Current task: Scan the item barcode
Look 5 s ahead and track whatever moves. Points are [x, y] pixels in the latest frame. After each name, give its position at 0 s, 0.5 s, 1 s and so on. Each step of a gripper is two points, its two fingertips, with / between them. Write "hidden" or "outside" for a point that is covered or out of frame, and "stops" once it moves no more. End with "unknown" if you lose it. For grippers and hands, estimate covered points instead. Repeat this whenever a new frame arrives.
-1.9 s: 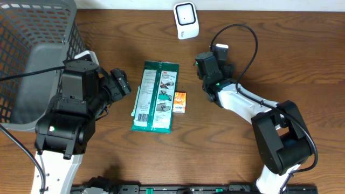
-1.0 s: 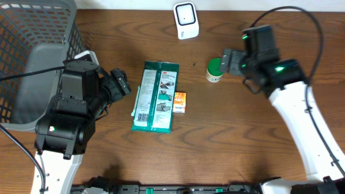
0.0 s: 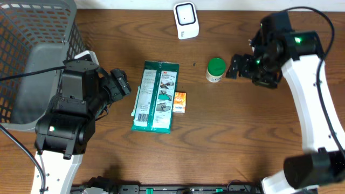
robot's right gripper: [226, 74]/[253, 82] [211, 79]/[236, 84] [204, 82]/[229, 85] [203, 79]/[228, 82] [203, 78]/[228, 81] [203, 78]/[228, 81] [203, 79]/[228, 82] [204, 80]/[229, 83] [204, 80]/[229, 83] [204, 80]/[229, 83] [203, 75]/[228, 78]

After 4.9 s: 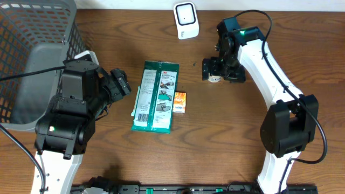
small jar with green lid: [215, 70] [215, 70] [215, 70] [215, 70] [215, 71] [215, 75] [210, 83] [210, 83] [210, 83] [210, 83] [206, 84]
robot's right gripper: [203, 78]/[228, 81] [204, 75]/[229, 78] [212, 57]/[237, 63] [204, 64]/[227, 71] [208, 69]/[225, 74] [207, 75]/[221, 76] [200, 84]/[219, 82] [198, 83]/[220, 80] [199, 83]/[220, 82] [199, 84]/[218, 84] [198, 85]/[213, 84]

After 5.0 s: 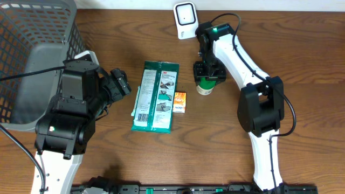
small jar with green lid: [206, 84] [206, 84] [206, 72] [208, 39] hidden hidden [187, 8] hidden [181, 4] [214, 33] [248, 63]
robot's right gripper: [198, 85]/[213, 84] [198, 85]/[213, 84] [198, 75]/[213, 75] [198, 26]/[215, 24] outside outside [183, 1]/outside outside [177, 4]/[190, 2] [229, 43]/[246, 43] [252, 66]/[268, 68]

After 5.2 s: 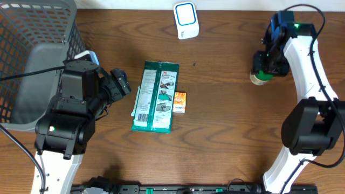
small jar with green lid: [262, 74] [266, 83] [269, 88] stops
robot's right gripper: [254, 73]/[270, 75] [255, 86]/[278, 90] [257, 80]/[283, 85] [254, 72]/[280, 78] [234, 63]/[254, 72] [194, 70]/[216, 72] [153, 86]/[177, 78] [153, 87]/[178, 83] [162, 79]/[185, 81] [159, 89]/[180, 89] [155, 98]/[174, 97]

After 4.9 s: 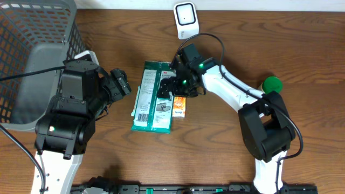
green and white 3M packet: [156, 97] [155, 97] [154, 97] [154, 96] [157, 92] [159, 89] [165, 87] [173, 91] [181, 94] [188, 98] [181, 99]
small orange box: [179, 107] [179, 107] [179, 108] [179, 109] [179, 109] [180, 109] [180, 109] [174, 109] [169, 108] [164, 108] [162, 108]
robot's right gripper: [157, 97]/[176, 96] [155, 97]/[174, 96] [155, 95]/[171, 94] [155, 95]/[170, 94] [158, 95]/[165, 95] [167, 85]/[167, 85] [173, 84]/[173, 84] [189, 93]/[189, 93] [196, 95]/[199, 95] [195, 106]/[204, 107] [187, 109]/[191, 110]

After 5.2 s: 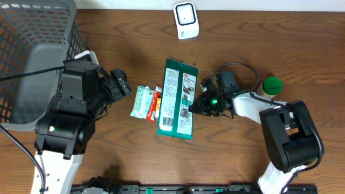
robot's left gripper: [99, 85]/[123, 74] [99, 85]/[123, 74] [99, 85]/[123, 74] [99, 85]/[123, 74] [99, 85]/[123, 74] [99, 85]/[123, 74] [99, 89]/[125, 77] [142, 94]/[146, 93] [156, 102]/[157, 102] [162, 104]/[162, 104] [165, 105]/[166, 105]
robot's right gripper: [189, 110]/[189, 110] [194, 109]/[194, 109] [195, 109]/[195, 109] [194, 108]/[194, 108] [196, 106]/[196, 106] [203, 104]/[203, 104] [200, 103]/[204, 105] [198, 102]/[204, 106] [196, 101]/[203, 105] [192, 103]/[200, 106] [189, 105]/[193, 107]

